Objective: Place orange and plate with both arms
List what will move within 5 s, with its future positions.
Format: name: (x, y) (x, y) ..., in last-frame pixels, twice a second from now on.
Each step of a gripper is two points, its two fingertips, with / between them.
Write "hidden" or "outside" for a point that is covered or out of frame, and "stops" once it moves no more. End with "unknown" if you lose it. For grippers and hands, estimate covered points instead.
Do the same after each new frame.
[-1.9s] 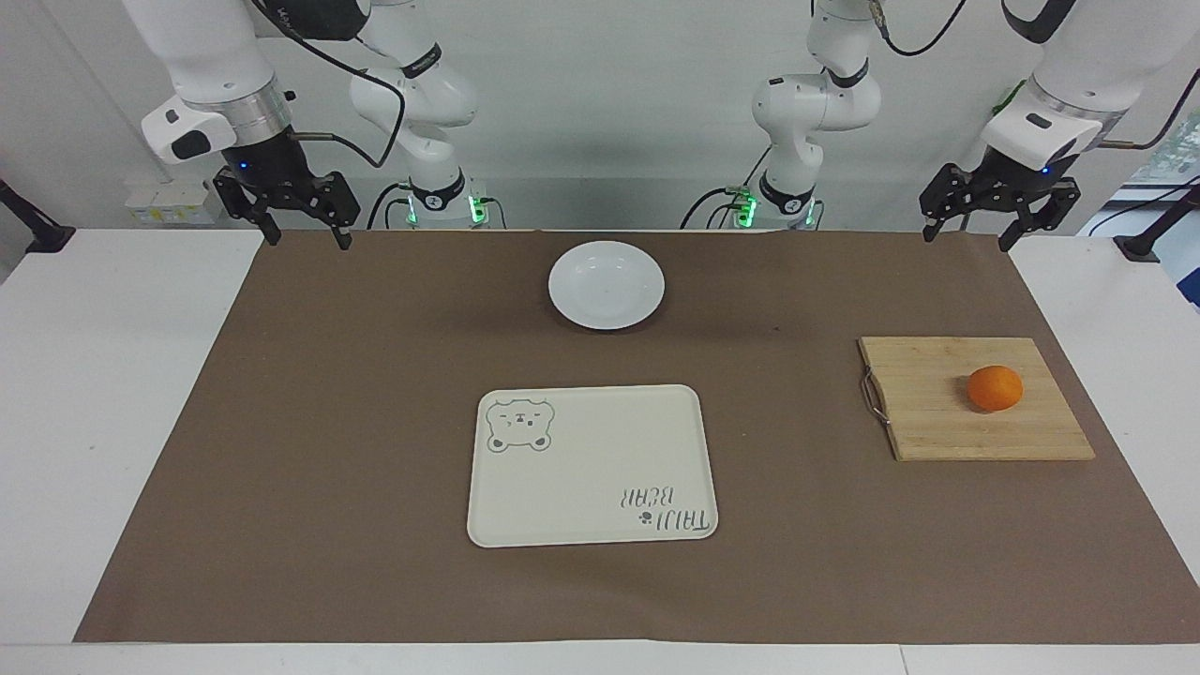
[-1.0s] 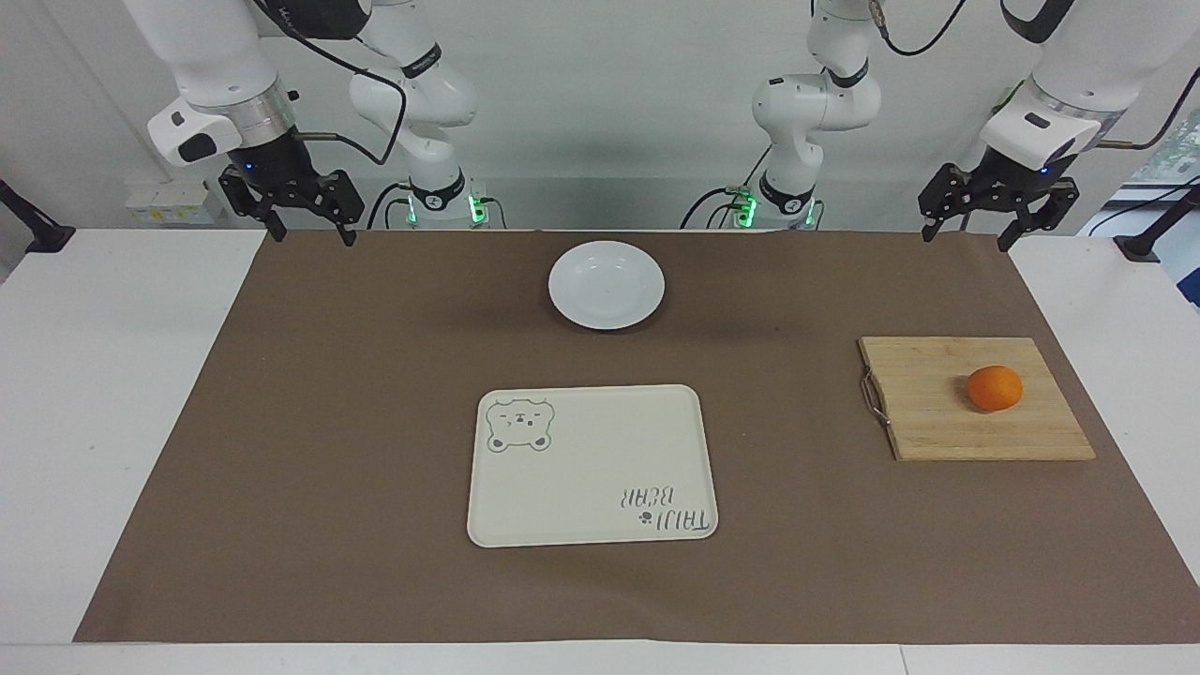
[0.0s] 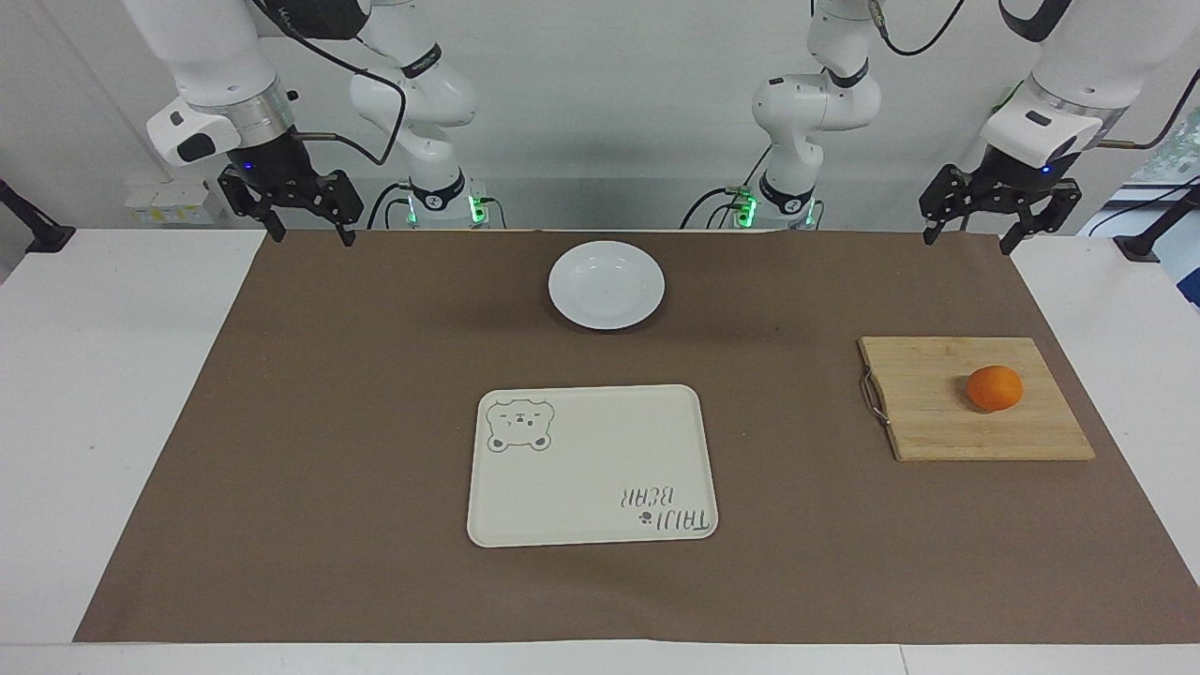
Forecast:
robot's left gripper: (932, 240)/(1004, 248) (940, 247)/(1013, 255) (968, 261)/(1041, 268) (1017, 336)/(1086, 342) (1003, 378)/(1067, 384) (996, 397)/(1058, 403) (977, 399)/(1037, 407) (976, 405)/(1034, 412) (990, 399)/(1046, 404) (976, 398)/(1029, 402) (974, 386)/(1017, 389)

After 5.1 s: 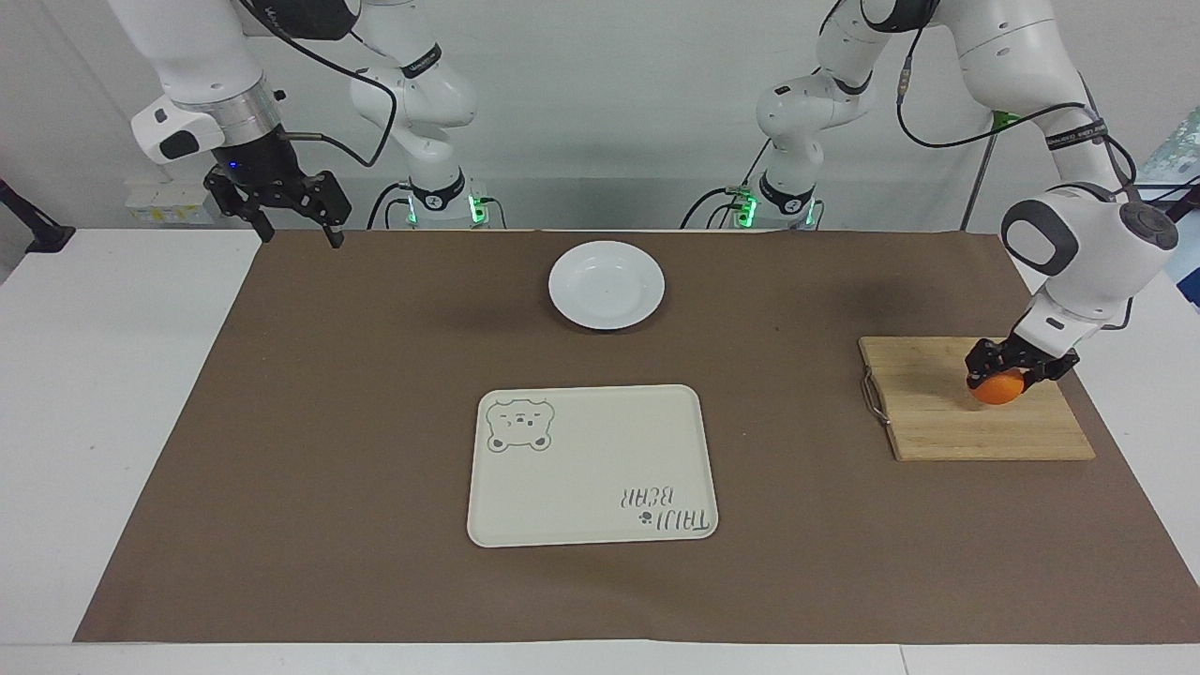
orange: (998, 383) (932, 372) (736, 308) (635, 267) (606, 268) stops
robot's left gripper: (976, 387)/(1020, 390) (916, 376)/(966, 388) (713, 305)/(756, 323) (605, 258)/(640, 275) (587, 266)/(619, 282) (583, 262)/(623, 282) (609, 280)/(656, 298) (726, 287)/(786, 305) (839, 251)/(910, 266) (893, 237)/(966, 248) (904, 256)/(973, 260)
robot's right gripper: (272, 237)/(336, 243) (271, 237)/(336, 243) (270, 237)/(334, 243) (268, 237)/(332, 243) (268, 237)/(332, 243) (267, 237)/(331, 243) (267, 239)/(333, 242) (326, 275)/(383, 267) (411, 302)/(454, 288) (498, 312)/(532, 298) (529, 312)/(558, 300)

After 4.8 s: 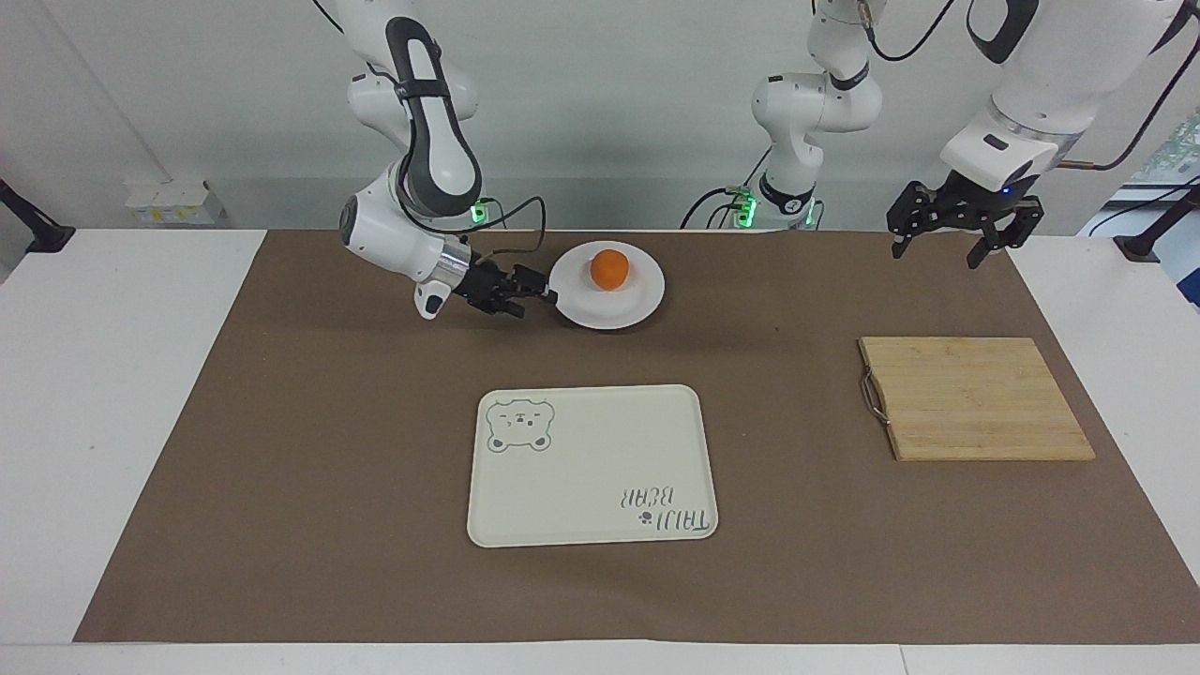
orange: (609, 268) (609, 268) (609, 268) (609, 268) (611, 268) (622, 293) (618, 309) (621, 300) (610, 307) (598, 365) (591, 415)
white plate: (606, 285) (606, 285) (606, 285) (606, 285) (608, 285) (613, 288) (620, 296) (623, 309) (615, 332) (586, 377) (566, 425)
robot's right gripper: (525, 313)/(556, 300) (536, 308)/(565, 296) (552, 302)/(579, 290) (556, 296)/(584, 284) (564, 293)/(582, 285) (574, 290)/(576, 289) (579, 297)/(581, 295) (586, 307)/(588, 306) (572, 327)/(574, 325) (537, 372)/(539, 371) (514, 417)/(516, 416)

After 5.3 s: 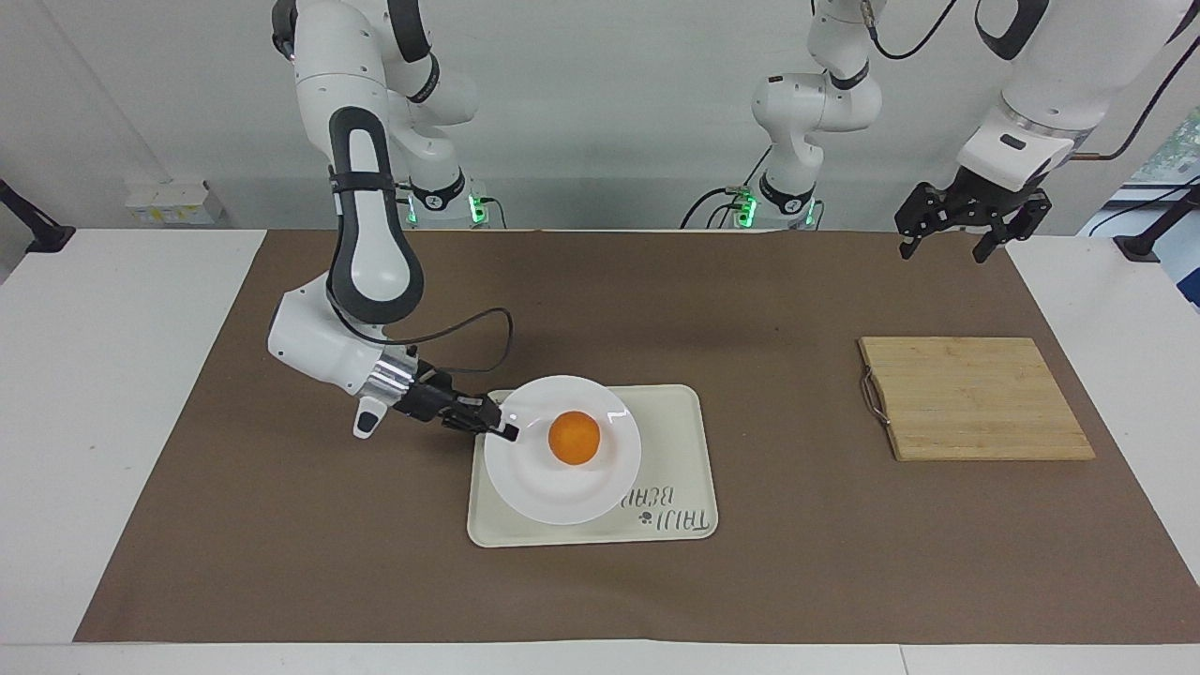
orange: (574, 437) (585, 491) (608, 481) (604, 480) (599, 476) stops
white plate: (561, 450) (562, 475) (599, 461) (600, 456) stops
robot's right gripper: (514, 436)/(515, 436) (514, 460)/(516, 460) (552, 449)/(554, 448) (552, 445)/(554, 445) (552, 443)/(554, 442) (546, 432)/(557, 429) (508, 425)/(542, 415) (440, 431)/(491, 421) (384, 391)/(447, 386) (334, 298)/(401, 296) (314, 253)/(381, 257)

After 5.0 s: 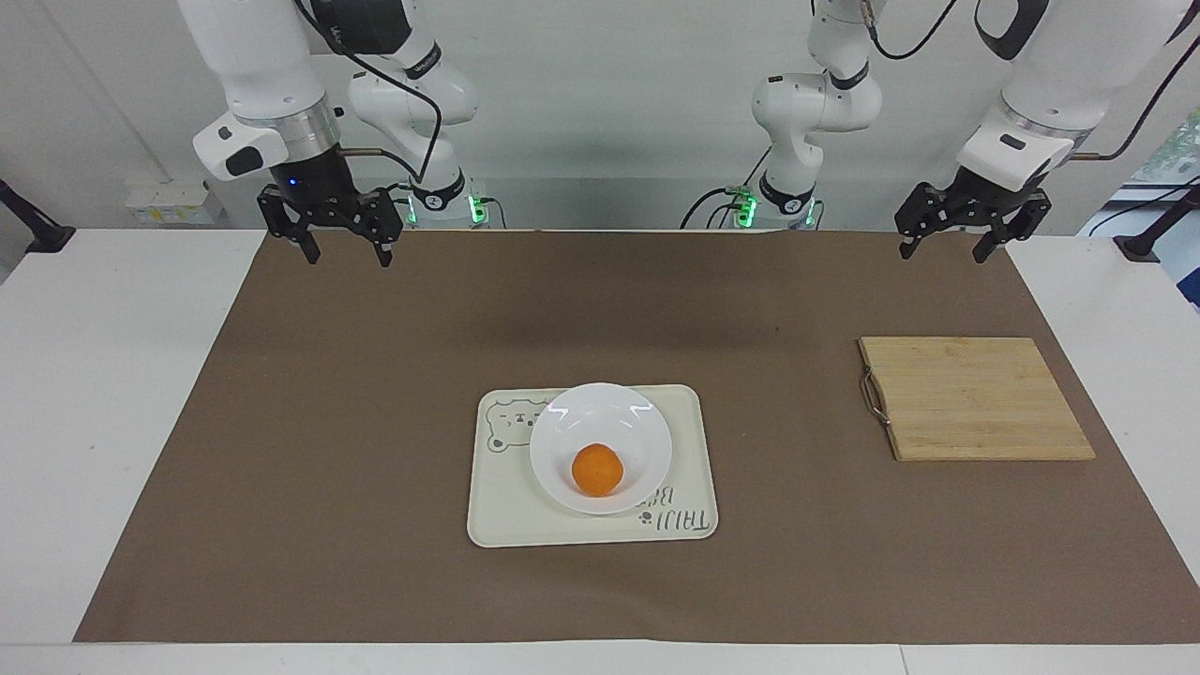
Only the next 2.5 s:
robot's right gripper: (318, 258)/(384, 262) (278, 212)/(340, 223) (290, 210)/(351, 220) (295, 213)/(358, 219) (283, 216)/(347, 221) unknown

